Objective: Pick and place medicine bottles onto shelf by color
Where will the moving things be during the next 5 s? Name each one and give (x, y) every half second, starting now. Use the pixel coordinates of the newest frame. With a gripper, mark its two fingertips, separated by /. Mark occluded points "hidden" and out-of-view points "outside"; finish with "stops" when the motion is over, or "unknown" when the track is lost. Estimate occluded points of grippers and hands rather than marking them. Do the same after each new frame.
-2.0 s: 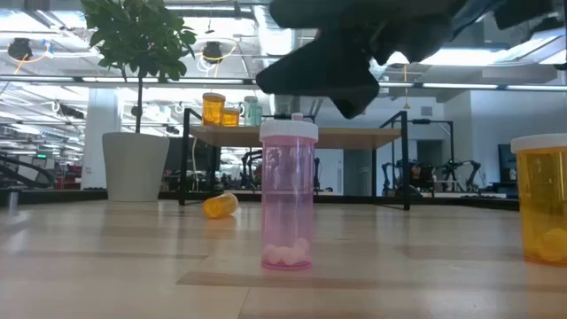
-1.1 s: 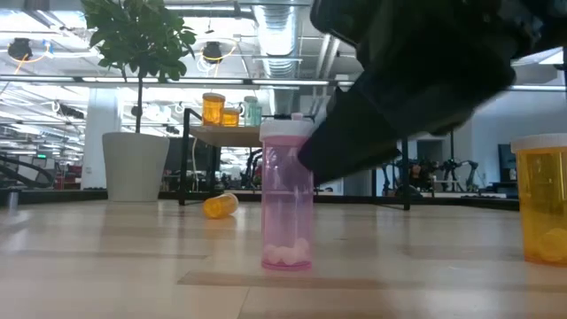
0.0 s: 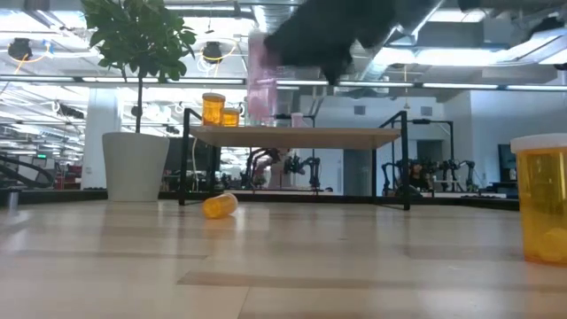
pink pill bottle: (261, 78) (287, 88) (298, 107) (296, 119) stops
robot's left gripper: outside outside outside outside outside outside outside outside outside (43, 52)/outside outside
robot's right gripper: (269, 53)/(267, 70) (291, 54)/(296, 59) (298, 97)/(305, 99) (287, 111)/(294, 113) (291, 110)/(298, 113) (292, 113)/(300, 116) (291, 112)/(301, 116) (306, 63)/(316, 73) (328, 2)/(329, 25) outside/(344, 20) outside/(343, 21)

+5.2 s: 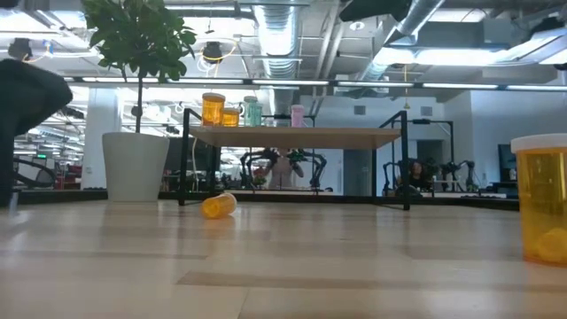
pink pill bottle: hidden hidden hidden (67, 91) (210, 28) (273, 57) (294, 75) stops
robot's left gripper: outside outside outside (101, 124)/(83, 120) (215, 58)/(213, 51) (289, 90)/(288, 82) (300, 108)/(299, 101) (298, 109)/(298, 102) (298, 107)/(298, 100) (299, 106)/(298, 99) (298, 115)/(298, 102)
robot's right gripper: (341, 0)/(343, 21) outside/(343, 20) outside/(343, 20) outside/(319, 21) (298, 15)/(304, 33) (323, 15)/(322, 41) (323, 14)/(320, 49) (286, 34)/(291, 75) (285, 56)/(290, 85) (286, 57)/(288, 76) (286, 62)/(288, 77)

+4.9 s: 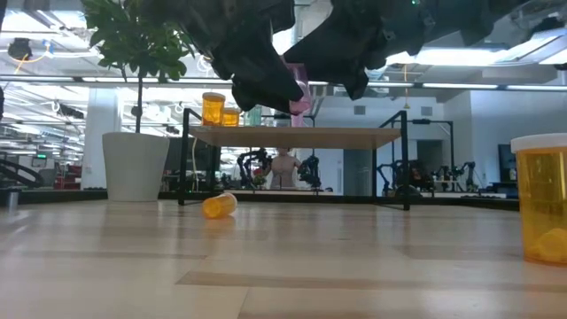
pink pill bottle: (297, 82) (299, 55) (296, 73) (294, 92) (291, 110) (294, 112) stops
robot's left gripper: (300, 111)/(299, 99) (254, 99)/(252, 88) (214, 9)/outside (205, 3)/outside (205, 1)/outside (205, 2)/outside (205, 1)/outside (205, 1)/outside (204, 4)/outside stops
robot's right gripper: (286, 61)/(288, 75) (290, 34)/(291, 50) (292, 45)/(298, 54) (296, 87)/(303, 93) (281, 99)/(289, 104) (283, 101)/(291, 105) (288, 107)/(296, 110) (288, 110)/(299, 114) (292, 93)/(306, 100) (357, 75)/(366, 92) outside

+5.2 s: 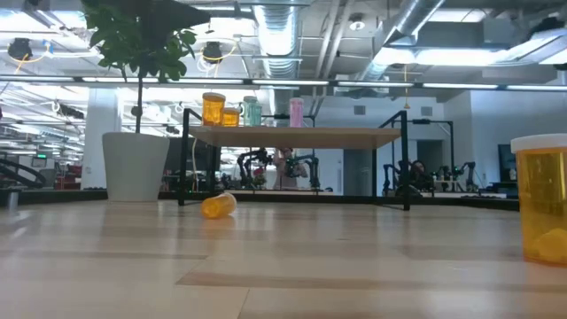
small orange pill bottle: hidden hidden hidden hidden hidden (391, 73) (337, 90) (336, 107) (341, 109) (341, 112) (341, 117)
robot's right gripper: outside outside outside outside outside (391, 53)/(394, 64) (333, 84)/(340, 90) (337, 100)/(345, 104) (339, 102)/(348, 105) (341, 102)/(349, 105) (342, 110)/(350, 113)

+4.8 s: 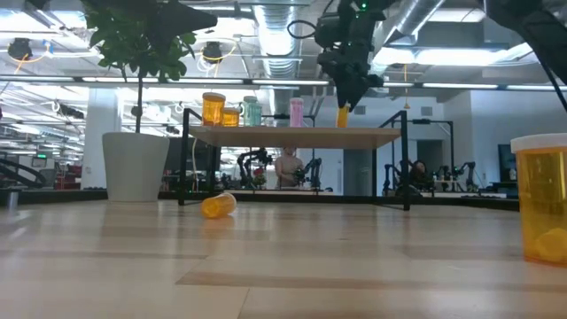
robot's right gripper: (342, 108)/(350, 111) (338, 110)/(346, 113) (337, 109)/(345, 113) (339, 109)/(347, 113) (336, 119)/(344, 122) (334, 125)/(342, 127) (329, 124)/(337, 127) (328, 123)/(337, 125) (323, 100)/(331, 103) (322, 65)/(328, 69) (331, 1)/(335, 9)

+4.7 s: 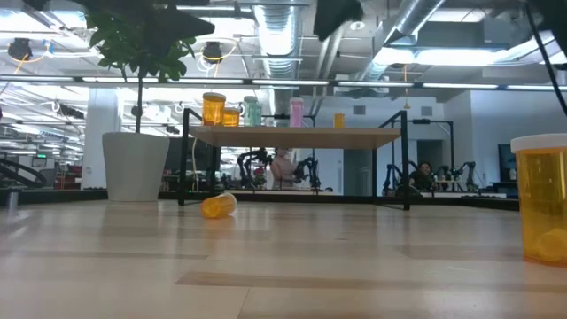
large orange pill bottle: (547, 199) (547, 199) (547, 199) (547, 199) (547, 199) (547, 199) (547, 199) (547, 199) (547, 199) (546, 199) (473, 144)
robot's right gripper: (318, 39)/(324, 44) outside/(356, 0) (454, 5)/(444, 27) (479, 72)/(464, 96) (505, 82)/(491, 105) (497, 35)/(488, 51) outside/(523, 64) outside/(508, 101) outside/(528, 171) outside/(534, 186) (554, 162)/(524, 168)

